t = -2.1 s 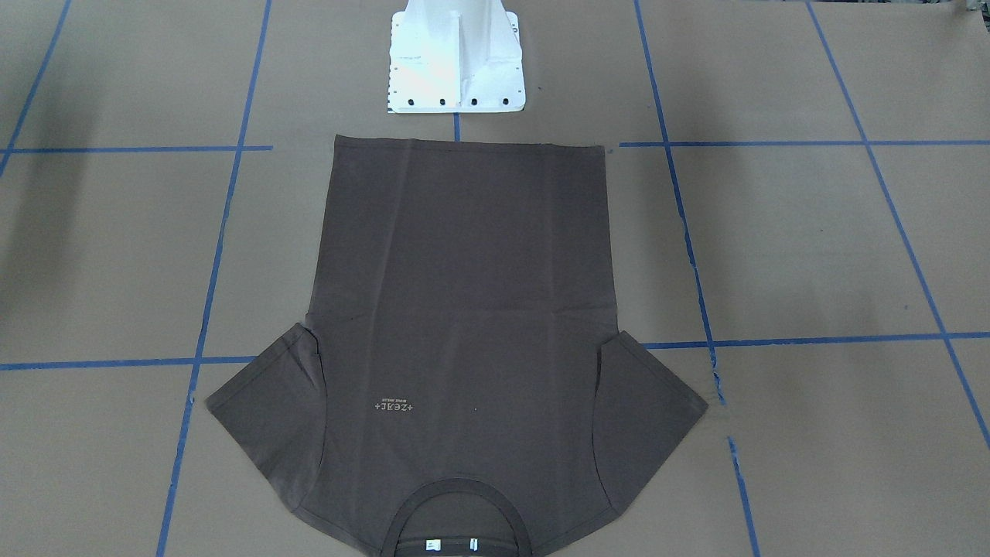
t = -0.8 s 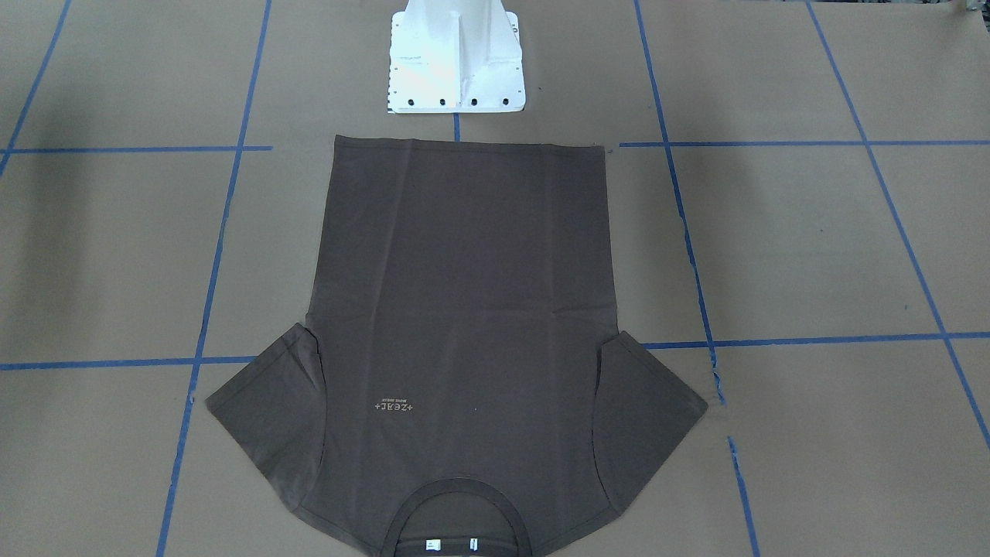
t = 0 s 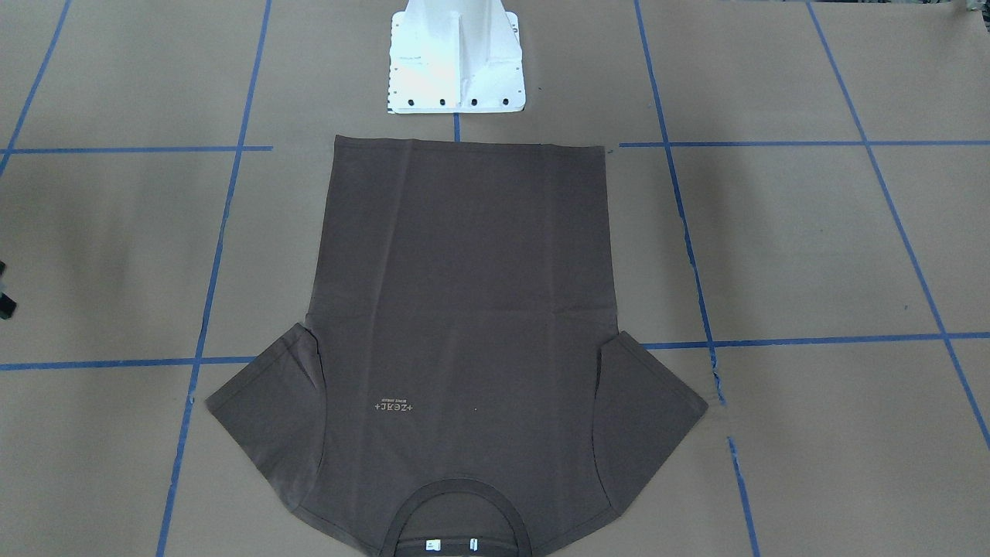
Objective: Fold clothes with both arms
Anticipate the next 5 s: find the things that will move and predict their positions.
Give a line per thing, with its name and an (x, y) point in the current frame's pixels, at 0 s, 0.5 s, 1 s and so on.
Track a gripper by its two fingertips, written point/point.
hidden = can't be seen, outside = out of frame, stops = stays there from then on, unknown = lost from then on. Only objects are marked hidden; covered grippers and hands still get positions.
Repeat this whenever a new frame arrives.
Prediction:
robot's left gripper: outside outside outside outside outside outside outside outside outside outside/(979, 249) (893, 348)/(826, 326)
robot's right gripper: (15, 316)/outside (224, 369)/(166, 380) (244, 400)/(199, 407) (248, 401)/(205, 407) (249, 400)/(208, 405) (235, 406)/(227, 407) (269, 416)/(269, 416) (349, 405)/(348, 405) (394, 395)/(365, 396) (357, 390)/(288, 398) (153, 377)/(72, 399)

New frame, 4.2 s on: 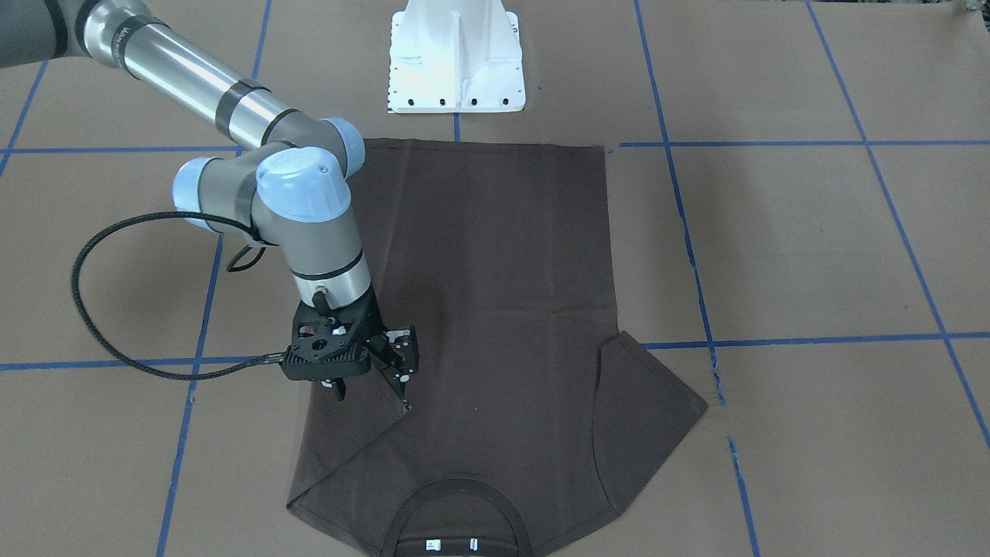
robot's left gripper: outside (961, 311)/(890, 280) (833, 378)/(774, 367) (763, 402)/(725, 402) (718, 403)/(687, 405) (713, 403)/(684, 404) (712, 404)/(685, 405) (696, 406)/(695, 406) (677, 408)/(677, 408) (616, 400)/(616, 400) (577, 398)/(577, 398)
robot's right gripper: (398, 393)/(349, 396) (270, 385)/(196, 399) (69, 361)/outside (35, 348)/outside stops

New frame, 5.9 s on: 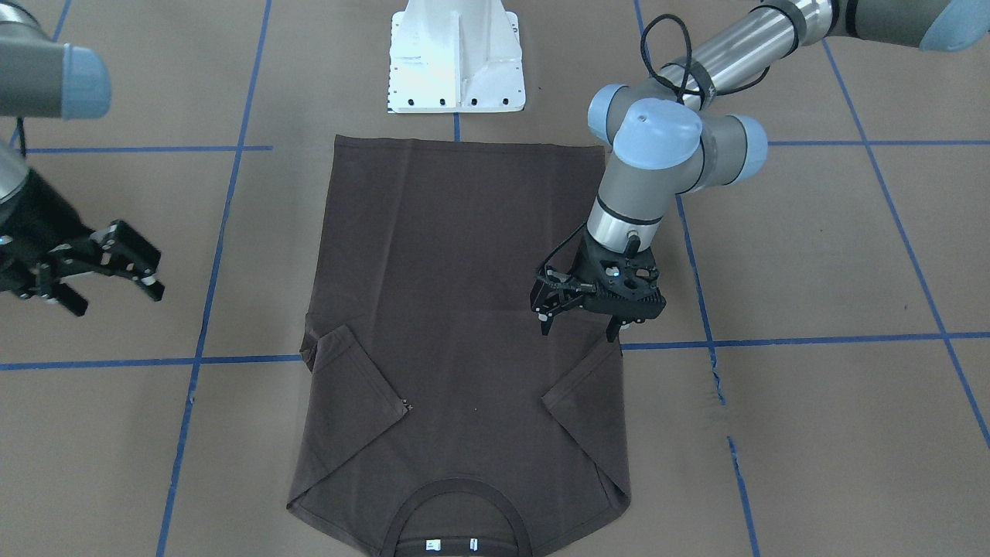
robot's left gripper: (604, 338)/(549, 331) (600, 261)/(546, 248) (600, 180)/(554, 171) (602, 155)/(571, 153) (609, 158)/(583, 157) (604, 157)/(585, 156) (595, 156)/(593, 156) (589, 152)/(588, 152) (585, 147)/(583, 147) stops
robot's right gripper: (162, 295)/(91, 309) (303, 176)/(248, 183) (355, 123)/(308, 125) (356, 116)/(309, 118) (355, 115)/(309, 117) (355, 116)/(308, 118) (355, 115)/(309, 117) (355, 117)/(308, 118) (354, 132)/(316, 131) (359, 140)/(328, 138) (354, 143)/(331, 141)

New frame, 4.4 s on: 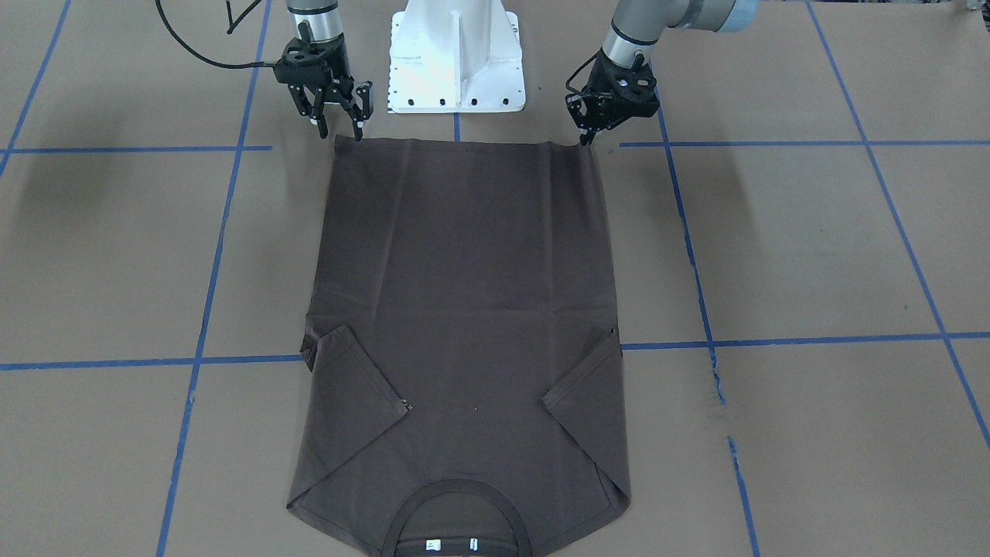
dark brown T-shirt: (464, 354) (464, 354) (464, 354) (464, 354) (464, 352) (466, 299) (470, 239) (474, 263) (478, 293) (484, 310) (489, 312)
robot's left gripper: (584, 145)/(583, 145) (583, 145)/(582, 145) (583, 145)/(582, 145) (583, 145)/(582, 145) (582, 143)/(581, 143) (573, 81)/(572, 81) (577, 6)/(575, 6) (605, 74)/(603, 74) (635, 176)/(633, 176) (642, 284)/(640, 284) (655, 340)/(653, 340)
robot's right gripper: (360, 139)/(327, 137) (355, 142)/(330, 141) (351, 144)/(332, 143) (349, 145)/(333, 144) (344, 143)/(343, 143) (337, 96)/(335, 96) (314, 31)/(313, 31) (333, 96)/(331, 95) (306, 199)/(305, 199) (328, 303)/(327, 302) (331, 357)/(329, 357)

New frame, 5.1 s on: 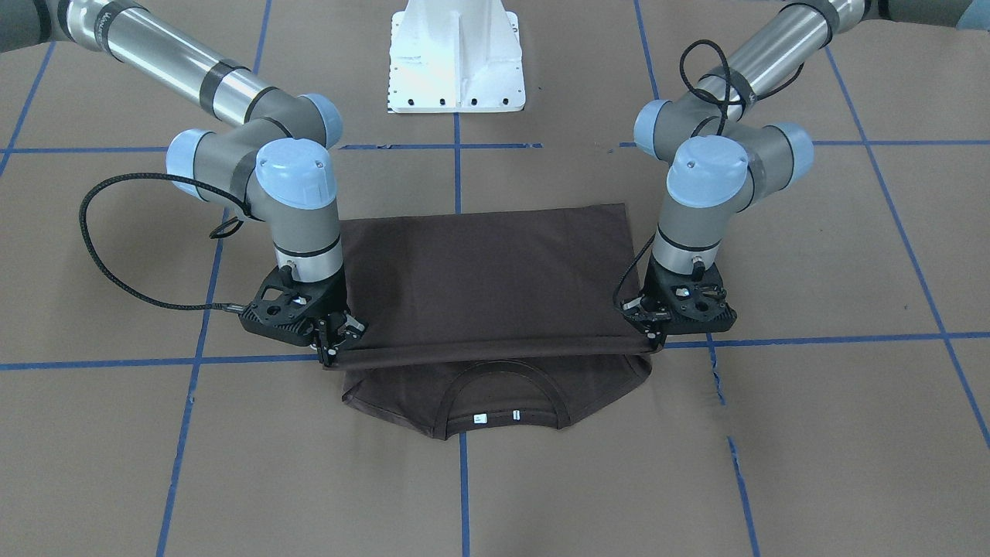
dark brown T-shirt: (490, 313) (490, 314) (490, 314) (490, 314) (490, 314) (490, 314) (508, 324) (536, 339) (564, 354) (581, 373) (596, 392)
robot's left gripper: (656, 344)/(655, 344) (656, 348)/(653, 348) (679, 318)/(627, 313) (659, 243)/(622, 240) (629, 222)/(608, 222) (623, 218)/(604, 217) (615, 217)/(611, 217) (652, 242)/(650, 242) (732, 359)/(730, 359) (738, 470)/(736, 470) (776, 478)/(775, 478)
robot's right gripper: (330, 360)/(328, 360) (329, 364)/(326, 364) (352, 356)/(302, 351) (350, 345)/(290, 341) (348, 345)/(288, 341) (346, 346)/(286, 341) (345, 345)/(285, 341) (344, 345)/(285, 341) (346, 345)/(286, 341) (351, 337)/(290, 334) (372, 324)/(314, 321)

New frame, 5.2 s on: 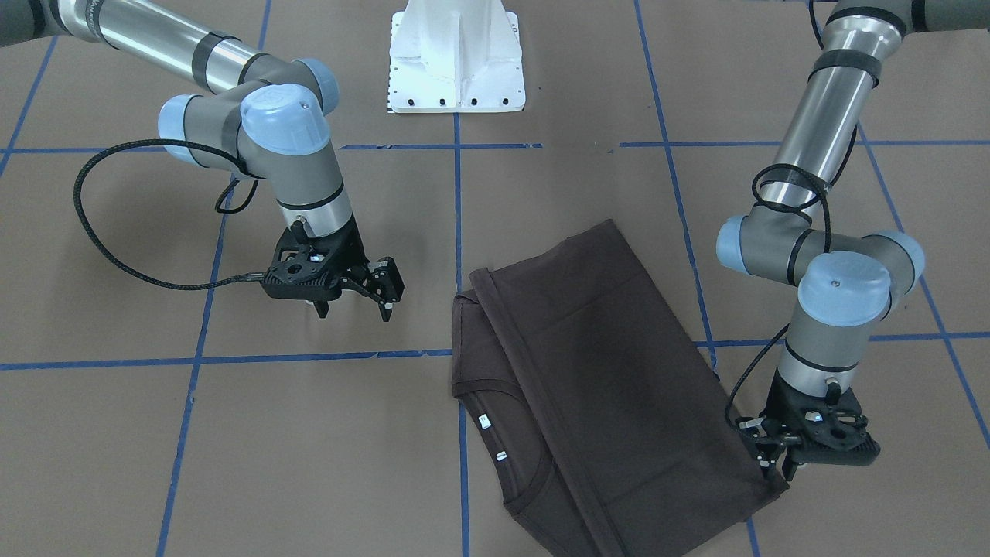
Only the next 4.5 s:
dark brown T-shirt: (603, 401) (603, 401) (603, 401) (603, 401) (603, 401) (603, 401) (603, 401) (604, 399) (597, 393) (508, 338)
robot's left gripper: (784, 473)/(769, 472) (794, 427)/(733, 417) (789, 420)/(726, 407) stops
robot's right gripper: (386, 319)/(328, 316) (447, 343)/(401, 335) (476, 353)/(444, 347) (474, 356)/(445, 350) (476, 356)/(448, 351) (474, 355)/(451, 350) (471, 354)/(452, 351) (467, 352)/(466, 352) (459, 331)/(459, 331) (398, 245)/(398, 245)

